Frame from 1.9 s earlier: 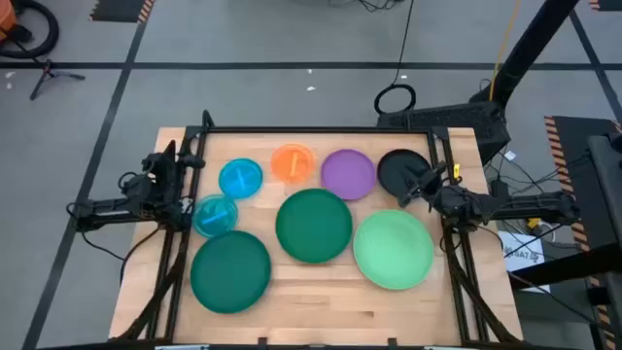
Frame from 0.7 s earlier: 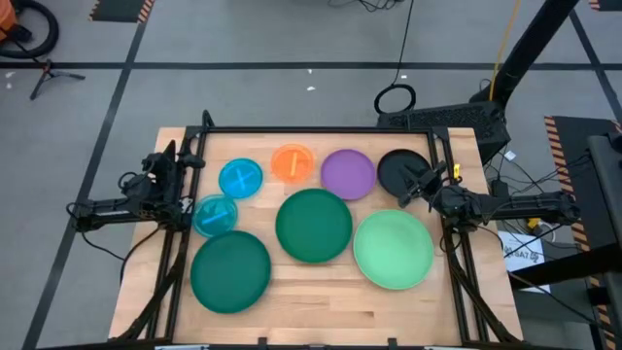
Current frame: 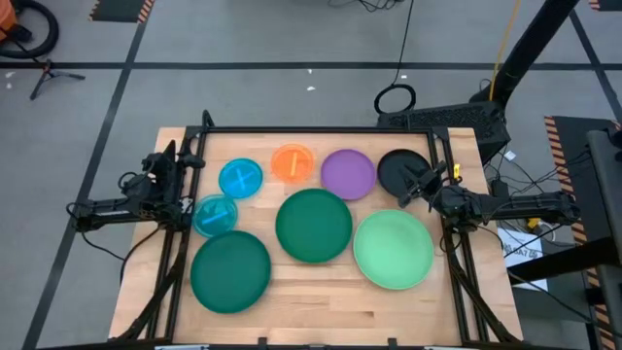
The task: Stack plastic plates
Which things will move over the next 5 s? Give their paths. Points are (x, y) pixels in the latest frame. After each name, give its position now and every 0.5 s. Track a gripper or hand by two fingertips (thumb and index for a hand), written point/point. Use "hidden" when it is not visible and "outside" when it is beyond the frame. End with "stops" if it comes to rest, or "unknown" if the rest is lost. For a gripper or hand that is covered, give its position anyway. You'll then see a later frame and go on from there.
left robot hand: (203, 164)/(189, 137) (203, 164)/(189, 137) (203, 164)/(189, 137) (205, 171)/(196, 142) (216, 201)/(228, 163) (224, 204)/(233, 166) (224, 211)/(239, 176) (220, 227)/(245, 199) stops
right robot hand: (401, 204)/(400, 173) (401, 204)/(400, 173) (401, 204)/(400, 173) (402, 205)/(399, 173) (403, 211)/(390, 176) (396, 218)/(374, 182) (382, 208)/(361, 173) (369, 226)/(350, 196) (361, 226)/(346, 200) (354, 234)/(339, 208) (349, 251)/(329, 222)
robot's left gripper: (175, 140)/(186, 138) (175, 140)/(186, 138) (175, 140)/(186, 138) (175, 141)/(186, 138) (223, 154)/(228, 163) (226, 155)/(234, 166) (235, 167)/(241, 178) (243, 191)/(245, 200) (238, 179)/(242, 188) (242, 186)/(245, 198) (242, 187)/(245, 200)
robot's right gripper: (399, 171)/(403, 167) (399, 171)/(403, 167) (399, 171)/(403, 167) (398, 172)/(402, 168) (390, 177)/(391, 173) (374, 182)/(376, 176) (360, 174)/(363, 170) (350, 196)/(352, 191) (347, 199)/(350, 194) (333, 202)/(335, 196) (325, 213)/(327, 207)

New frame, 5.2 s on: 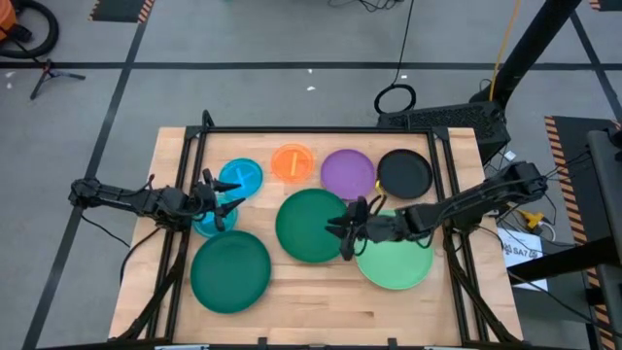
dark green plate: (314, 226) (314, 226) (314, 226) (315, 225) (315, 222) (309, 221) (318, 216) (351, 226) (373, 241) (384, 246) (389, 249)
right robot hand: (347, 259)/(326, 227) (343, 244)/(327, 220) (339, 229)/(328, 213) (335, 218)/(329, 207) (335, 220)/(330, 207) (333, 217)/(327, 204) (347, 210)/(341, 198) (383, 217)/(374, 204) (405, 230)/(396, 217) (415, 236)/(405, 223) (410, 235)/(399, 220)
robot's right gripper: (325, 225)/(327, 220) (335, 217)/(340, 213) (337, 212)/(343, 208) (342, 203)/(349, 199) (342, 209)/(348, 206) (339, 204)/(340, 204) (346, 190)/(347, 190) (382, 199)/(382, 199) (401, 214)/(401, 214) (411, 221)/(412, 220) (410, 221)/(414, 219)

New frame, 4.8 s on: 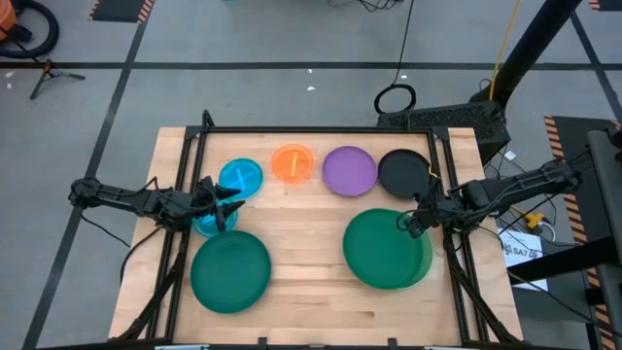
left robot hand: (222, 231)/(245, 201) (222, 229)/(245, 201) (221, 228)/(245, 203) (214, 223)/(238, 195) (207, 217)/(232, 186) (202, 213)/(227, 179) stops
right robot hand: (415, 236)/(405, 224) (403, 233)/(390, 214) (371, 253)/(344, 221) (343, 252)/(321, 222) (315, 251)/(299, 223) (290, 250)/(279, 224) (279, 246)/(268, 223) (268, 241)/(258, 222) (267, 245)/(254, 224) (264, 252)/(248, 230) (260, 259)/(238, 234)
robot's left gripper: (241, 192)/(245, 202) (241, 192)/(245, 202) (242, 197)/(245, 204) (242, 197)/(245, 205) (237, 182)/(241, 191) (224, 167)/(227, 178) stops
robot's right gripper: (411, 222)/(414, 220) (388, 214)/(392, 211) (345, 219)/(346, 213) (319, 217)/(321, 211) (294, 226)/(297, 220) (278, 219)/(282, 214) (265, 216)/(271, 208) (257, 220)/(262, 211) (260, 222)/(266, 213) (249, 228)/(254, 219) (238, 234)/(241, 224)

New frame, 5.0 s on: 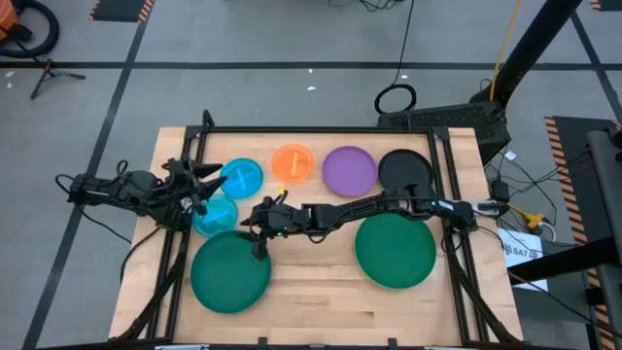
dark teal plate: (230, 271) (230, 271) (231, 271) (232, 270) (237, 272) (259, 268) (301, 242) (330, 227) (365, 227) (375, 233) (385, 238)
right robot hand: (260, 259)/(238, 234) (256, 262)/(245, 243) (260, 262)/(251, 245) (261, 263)/(253, 246) (261, 262)/(254, 246) (275, 257)/(268, 242) (309, 240)/(300, 224) (355, 234)/(347, 214) (398, 233)/(394, 212) (407, 233)/(401, 212) (416, 233)/(408, 211)
robot's right gripper: (238, 234)/(241, 224) (244, 238)/(248, 228) (254, 237)/(258, 228) (256, 240)/(260, 231) (256, 236)/(256, 236) (265, 231)/(265, 231) (314, 204)/(314, 204) (353, 190)/(353, 190) (394, 199)/(394, 199) (407, 209)/(407, 209) (411, 210)/(411, 209)

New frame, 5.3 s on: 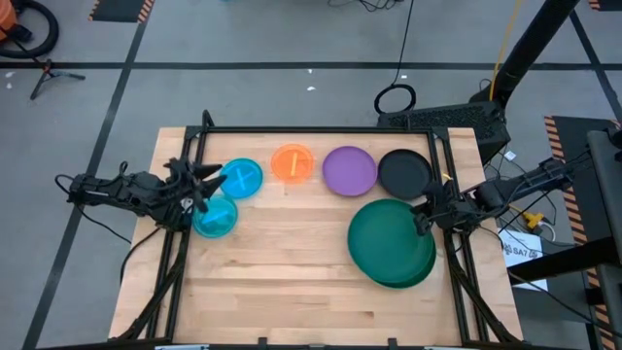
dark teal plate: (391, 241) (392, 247) (391, 252) stops
left robot hand: (205, 211)/(226, 176) (206, 206)/(224, 169) (207, 202)/(222, 164) (206, 202)/(221, 163) (205, 201)/(219, 161) (204, 196)/(216, 156) stops
right robot hand: (422, 233)/(412, 211) (421, 232)/(407, 212) (414, 231)/(396, 210) (397, 226)/(382, 203) (383, 215)/(374, 194) (378, 206)/(371, 187) (366, 204)/(360, 185) (370, 199)/(365, 180) (377, 196)/(374, 179) (380, 196)/(377, 180) (381, 194)/(379, 180)
robot's left gripper: (223, 165)/(227, 175) (217, 157)/(223, 165) (218, 158)/(224, 166) (215, 153)/(221, 163) (216, 155)/(223, 165) (208, 145)/(215, 154) stops
robot's right gripper: (411, 210)/(411, 209) (409, 211)/(413, 208) (393, 211)/(396, 207) (380, 204)/(384, 200) (372, 186)/(378, 183) (378, 187)/(384, 183) (368, 191)/(375, 185) (384, 187)/(392, 182) (384, 190)/(391, 185) stops

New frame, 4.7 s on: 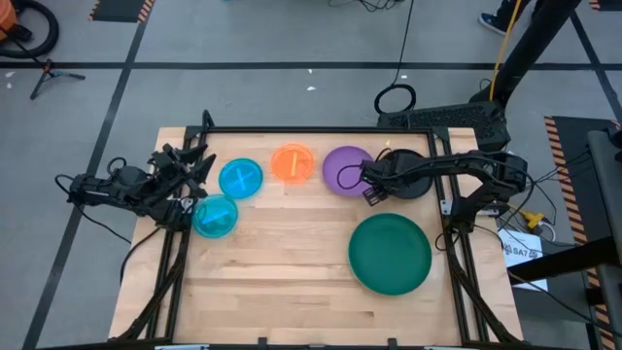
small black plate: (404, 174) (405, 174) (400, 190) (395, 207) (397, 223) (396, 244) (391, 251) stops
right robot hand: (380, 195)/(378, 180) (382, 193)/(380, 181) (377, 209)/(374, 196) (372, 225)/(369, 212) (370, 238)/(368, 227) (363, 256)/(367, 244) (356, 264)/(363, 252) (354, 264)/(360, 252) (357, 265)/(359, 253) (361, 262)/(361, 251) (364, 258)/(364, 246)
robot's right gripper: (382, 191)/(389, 186) (386, 190)/(388, 189) (391, 178)/(392, 178) (373, 192)/(373, 192) (373, 235)/(374, 234) (370, 255)/(370, 255) (364, 261)/(365, 261) (361, 261)/(366, 257) (369, 253)/(375, 249) (393, 250)/(394, 249) (392, 244)/(392, 244)

